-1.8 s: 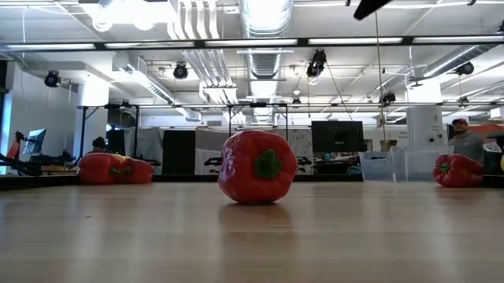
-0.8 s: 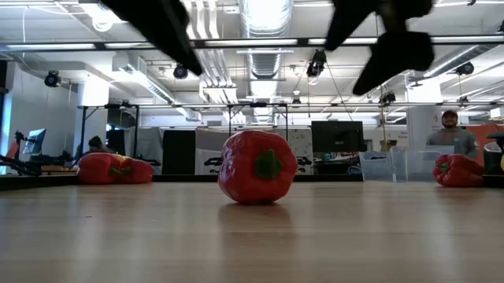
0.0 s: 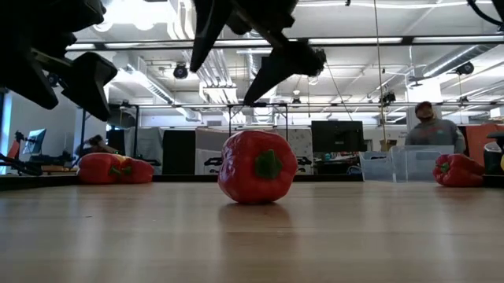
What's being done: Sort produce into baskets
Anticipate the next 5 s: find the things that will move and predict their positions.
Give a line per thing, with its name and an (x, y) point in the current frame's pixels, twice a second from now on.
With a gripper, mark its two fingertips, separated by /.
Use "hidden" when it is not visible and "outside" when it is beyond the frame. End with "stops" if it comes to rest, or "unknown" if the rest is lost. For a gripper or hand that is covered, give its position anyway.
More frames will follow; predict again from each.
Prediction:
red bell pepper: (257, 167) (257, 167) (281, 162) (338, 169) (351, 168) (365, 167) (372, 122) (495, 12) hidden hidden hidden
robot's left gripper: (105, 116)/(56, 104) (100, 115)/(51, 104) (103, 109)/(60, 98) (104, 109)/(63, 99) (107, 114)/(66, 101) (119, 115)/(82, 100) (136, 71)/(106, 53) (153, 41)/(140, 16) outside outside outside
robot's right gripper: (202, 68)/(247, 99) (203, 107)/(252, 127) (227, 146)/(280, 153) (271, 107)/(319, 126) (353, 99)/(317, 123) (384, 177)/(340, 168) (399, 194)/(358, 182) outside outside outside outside

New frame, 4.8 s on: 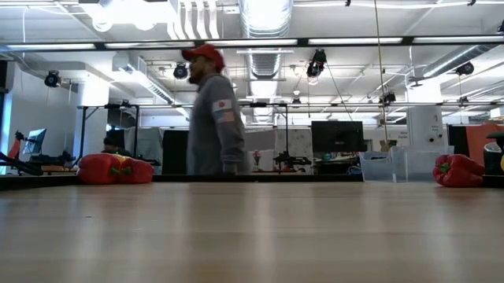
red bell pepper: (458, 171) (458, 171) (458, 171) (458, 171) (461, 170) (467, 169) (472, 168) (463, 167) (419, 127) (413, 45) hidden
robot's left gripper: outside (112, 22)/outside (176, 94)/(180, 83) (163, 104)/(158, 105) (171, 99)/(173, 104) (169, 101)/(171, 107) (172, 98)/(173, 105) (170, 94)/(174, 98) (161, 62)/(166, 50) (165, 31)/outside (160, 7)/outside
robot's right gripper: outside (464, 79)/(461, 80) (425, 132)/(463, 126) (433, 143)/(478, 137) (444, 147)/(491, 140) (430, 150)/(475, 146) (442, 162)/(486, 154) (433, 170)/(470, 166) (377, 125)/(406, 130) (365, 37)/(393, 57) outside

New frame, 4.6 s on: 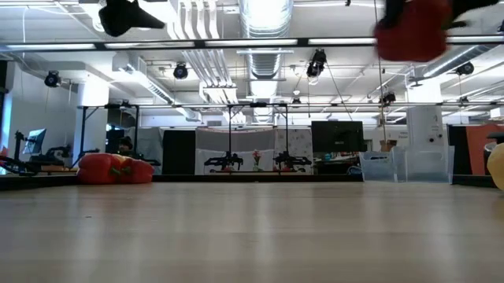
red bell pepper: (135, 171) (135, 171) (135, 171) (135, 171) (135, 171) (135, 171) (135, 171) (135, 171) (135, 171) (137, 171) (151, 171)
robot's left gripper: (163, 23)/outside (163, 6)/outside outside outside (123, 6)/outside (131, 74)/(143, 69) (127, 129)/(150, 124) (129, 141)/(159, 138) (136, 147)/(163, 151) (128, 159)/(153, 165) (142, 165)/(159, 169)
robot's right gripper: (393, 25)/(422, 45) outside outside outside outside (280, 15)/(306, 43) (262, 26)/(270, 44) (271, 48)/(275, 63) (267, 68)/(272, 81) (285, 42)/(289, 62) outside/(311, 22)

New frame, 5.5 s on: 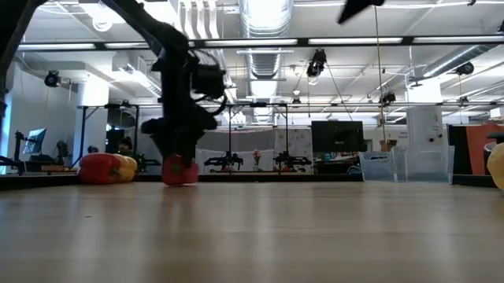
red bell pepper: (180, 171) (247, 171) (252, 172) (249, 172) (304, 99) hidden hidden hidden hidden hidden hidden
robot's left gripper: (172, 165)/(186, 165) (252, 159)/(267, 150) (207, 139)/(216, 124) (133, 108)/(146, 92) (137, 90)/(155, 83) (176, 98)/(190, 89) (180, 95)/(193, 81) (175, 102)/(190, 90) (114, 144)/(140, 144) (86, 139)/(117, 144) (86, 158)/(116, 164)
robot's right gripper: outside/(338, 20) (341, 65)/(322, 71) (296, 131)/(280, 136) (260, 176)/(246, 168) (275, 126)/(275, 132) outside outside outside (451, 15)/(452, 33) (308, 40)/(314, 52) (305, 54)/(307, 65)

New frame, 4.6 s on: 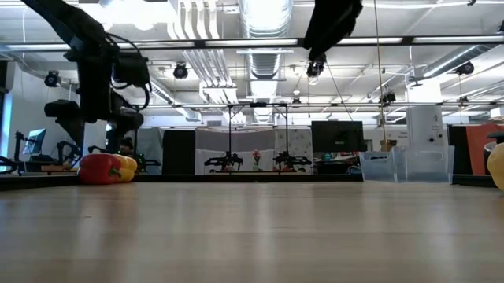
red bell pepper: (99, 168) (102, 168) (101, 169) (104, 168) (137, 167) (147, 168) (154, 169) (171, 169) (205, 169) (222, 169) (222, 169)
robot's left gripper: (84, 145)/(115, 151) (83, 161)/(114, 167) (79, 165)/(113, 172) (81, 173)/(107, 179) (123, 170)/(139, 170) (174, 149)/(189, 142) (146, 145)/(173, 136) (132, 159)/(161, 154) (203, 150)/(225, 130) (205, 64)/(216, 35) (172, 12)/outside
robot's right gripper: (306, 46)/(311, 57) (304, 56)/(306, 67) (300, 57)/(304, 68) (297, 56)/(301, 66) (298, 56)/(302, 66) (296, 56)/(301, 66) (295, 57)/(302, 68) (294, 64)/(301, 75) (294, 74)/(299, 83) (270, 59)/(278, 72) (229, 20)/(246, 44)

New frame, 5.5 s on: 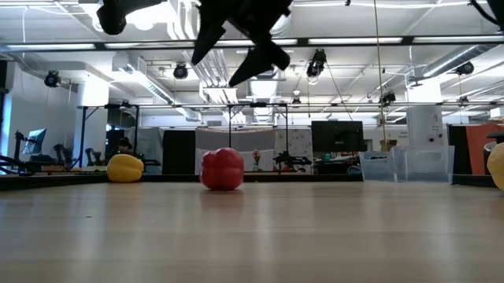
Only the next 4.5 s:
red bell pepper: (222, 169) (222, 169) (222, 169) (224, 168) (231, 168) (260, 167) (267, 169) (266, 169) (260, 159) (253, 146)
robot's left gripper: outside (147, 3)/outside (140, 9)/outside (138, 15)/outside (134, 8)/outside (144, 1)/outside (155, 25)/outside (159, 3)/outside outside outside
robot's right gripper: (200, 57)/(232, 78) (200, 77)/(235, 89) (206, 127)/(242, 139) (207, 160)/(247, 168) (210, 138)/(232, 142) (247, 156)/(225, 150) (259, 144)/(259, 144) (242, 133)/(274, 136) (254, 179)/(290, 177) (248, 173)/(277, 174)

